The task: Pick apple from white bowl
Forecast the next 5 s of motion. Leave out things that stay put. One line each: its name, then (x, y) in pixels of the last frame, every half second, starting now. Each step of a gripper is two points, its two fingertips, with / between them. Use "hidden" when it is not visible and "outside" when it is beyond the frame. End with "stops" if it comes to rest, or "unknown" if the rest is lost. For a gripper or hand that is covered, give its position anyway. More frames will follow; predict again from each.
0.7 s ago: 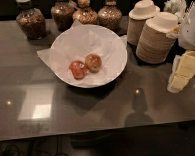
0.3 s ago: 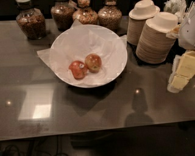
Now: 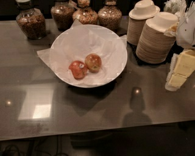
robot gripper: (170, 89)/(165, 34) (154, 79)/(146, 24) (143, 75)/(134, 21) (135, 72)/(125, 22) (126, 70)/(117, 23) (117, 65)/(109, 32) (113, 64)/(105, 35) (109, 66)/(102, 37) (106, 68)/(97, 40) (102, 70)/(93, 44) (99, 73)/(91, 47)

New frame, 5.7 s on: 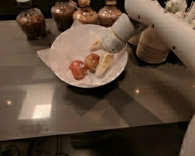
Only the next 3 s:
red-yellow apple: (93, 63) (93, 63) (94, 63) (94, 63) (95, 62) (95, 56) (96, 51)
red apple with sticker: (78, 70) (78, 70) (78, 70) (78, 70) (78, 70) (82, 72) (87, 75)
robot gripper: (97, 74)/(89, 50) (95, 74)/(88, 51) (93, 72)/(87, 54) (93, 72)/(88, 54) (94, 72)/(89, 53) (95, 66)/(89, 45) (96, 62)/(90, 38)

